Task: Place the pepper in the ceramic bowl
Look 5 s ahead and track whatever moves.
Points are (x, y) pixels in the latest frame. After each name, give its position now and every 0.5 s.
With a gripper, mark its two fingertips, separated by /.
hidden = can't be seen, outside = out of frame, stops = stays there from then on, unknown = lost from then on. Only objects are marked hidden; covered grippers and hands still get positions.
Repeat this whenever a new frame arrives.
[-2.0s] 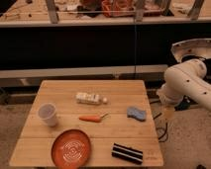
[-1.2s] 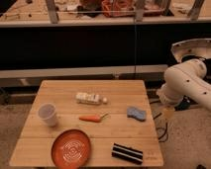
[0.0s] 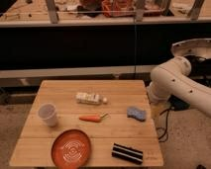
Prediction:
robot's right gripper: (151, 118)/(144, 95) (140, 115)/(132, 92) (130, 113)/(120, 91) (119, 111)/(109, 90) (112, 111)/(102, 91) (108, 114)/(98, 94) (105, 118)/(95, 97) (102, 121)/(93, 101) (102, 123)/(93, 103) (102, 126)/(93, 106) (100, 127)/(91, 108)

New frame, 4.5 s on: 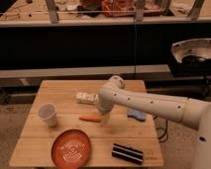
orange pepper: (92, 118) (92, 118) (92, 118) (92, 118) (92, 118) (92, 118) (92, 118) (92, 119) (87, 119) (82, 121) (79, 125)
robot's right gripper: (102, 126)/(93, 106) (100, 127)/(91, 108) (98, 127)/(90, 108) (98, 128)/(90, 109) (97, 129)/(89, 110) (97, 129)/(89, 111) (96, 129)/(89, 113) (92, 124)/(90, 118) (87, 119)/(86, 118) (83, 123)/(82, 122) (81, 126)/(80, 125)

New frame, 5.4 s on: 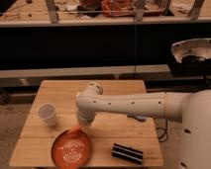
orange pepper: (78, 128) (77, 131) (77, 132) (76, 134) (75, 135) (74, 136) (73, 136) (73, 137) (72, 137) stops
robot's right gripper: (81, 129)/(80, 127) (80, 131)/(79, 130) (79, 132)/(79, 131) (79, 134)/(78, 132) (78, 135)/(77, 134) (78, 137)/(76, 134) (78, 138)/(75, 134) (77, 138)/(75, 135) (76, 139)/(74, 135) (76, 139)/(73, 135) (75, 140)/(72, 136)

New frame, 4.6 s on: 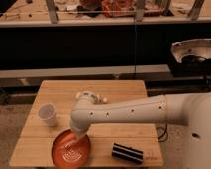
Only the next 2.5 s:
orange pepper: (71, 138) (71, 138) (70, 138) (71, 140) (74, 146) (72, 147)
robot's right gripper: (75, 140)/(73, 135) (75, 141)/(72, 135) (76, 144)/(69, 133) (77, 147)/(66, 131) (78, 149)/(65, 130) (78, 149)/(63, 129)

